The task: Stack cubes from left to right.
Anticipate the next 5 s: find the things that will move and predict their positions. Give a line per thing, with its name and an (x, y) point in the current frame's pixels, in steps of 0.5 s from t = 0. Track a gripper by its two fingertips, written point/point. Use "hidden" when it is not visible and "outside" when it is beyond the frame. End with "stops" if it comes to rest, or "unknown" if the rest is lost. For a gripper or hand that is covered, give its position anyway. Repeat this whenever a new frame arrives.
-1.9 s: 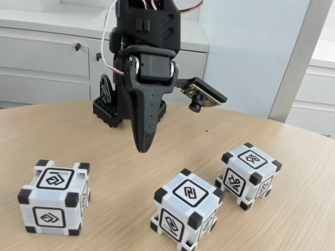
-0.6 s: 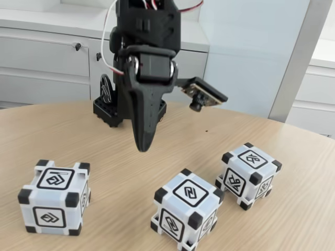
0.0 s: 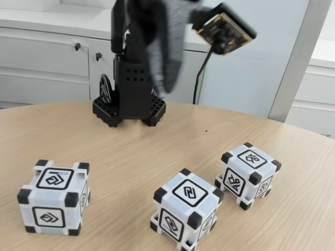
white cube with crossed-loop symbol: (248, 176) (248, 176) (248, 176) (248, 176) (248, 176) (248, 176) (248, 176) (248, 176) (248, 176) (245, 175) (241, 173)
black robot gripper: (161, 96)/(168, 92) (195, 123)/(202, 123) (224, 151)/(231, 155) (251, 140)/(261, 144) (229, 146)/(275, 161) (225, 147)/(288, 166) (220, 148)/(279, 170) (214, 148)/(266, 174) (213, 154)/(266, 182) (213, 159)/(267, 187) (213, 163)/(267, 192)

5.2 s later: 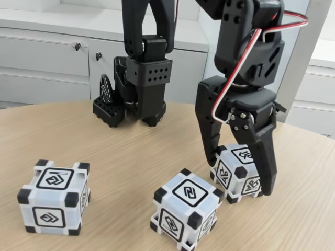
white cube with crossed-loop symbol: (240, 173) (242, 173) (242, 173) (239, 172) (250, 166) (220, 141) (122, 127) (63, 117) (56, 130) (39, 127) (41, 140)
black robot gripper: (213, 165)/(267, 194) (227, 156)/(281, 183) (229, 155)/(274, 182) (233, 150)/(270, 176) (237, 142)/(281, 164) (207, 119)/(249, 132) (131, 110)/(137, 124) (91, 102)/(70, 115) (83, 113)/(60, 133) (71, 105)/(42, 127) (70, 119)/(45, 146)

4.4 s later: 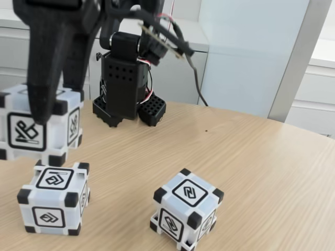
white cube with crossed-loop symbol: (38, 124) (40, 137) (43, 146) (43, 149) (46, 155) (48, 162) stops
black robot gripper: (72, 102)/(41, 123) (71, 116)/(44, 142) (71, 124)/(47, 154) (71, 127)/(48, 158) (71, 131)/(47, 164) (84, 130)/(75, 163) (117, 121)/(147, 143) (150, 112)/(220, 124) (156, 125)/(240, 141) (143, 153)/(225, 184) (140, 177)/(223, 218)

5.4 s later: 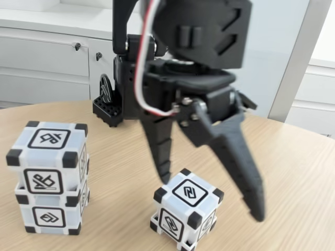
white cube with paperclip symbol: (187, 209) (187, 209) (187, 209) (187, 209) (187, 209) (175, 203) (177, 178) (174, 90) (128, 24) (88, 5) (55, 3)
black robot gripper: (165, 183)/(259, 220) (173, 179)/(254, 223) (172, 179)/(253, 223) (173, 172)/(252, 211) (166, 175)/(235, 218) (161, 176)/(208, 218) (169, 156)/(213, 187) (168, 73)/(214, 85) (131, 10)/(151, 12) outside outside

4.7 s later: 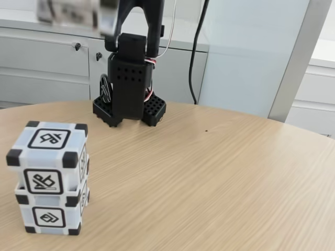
white cube with paperclip symbol: (79, 0) (40, 4) (53, 62) (58, 64) (62, 66) (62, 67) (61, 80) (64, 93) (64, 94) (53, 81) (54, 99)
black robot gripper: outside outside (85, 58)/(65, 73) (88, 59)/(70, 75) (91, 61)/(76, 77) (92, 62)/(77, 78) (90, 73)/(75, 93) (92, 84)/(76, 108) (92, 85)/(76, 110) (87, 74)/(63, 94) (86, 89)/(63, 116)

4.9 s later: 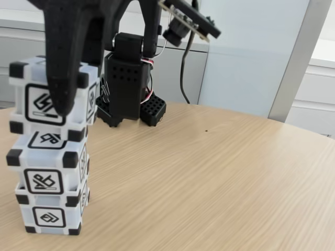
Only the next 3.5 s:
white cube with paperclip symbol: (54, 98) (55, 102) (55, 105) (53, 111) stops
black robot gripper: (86, 88)/(63, 115) (86, 91)/(64, 121) (87, 94)/(65, 125) (89, 86)/(52, 94) outside outside outside (149, 151)/(153, 151)

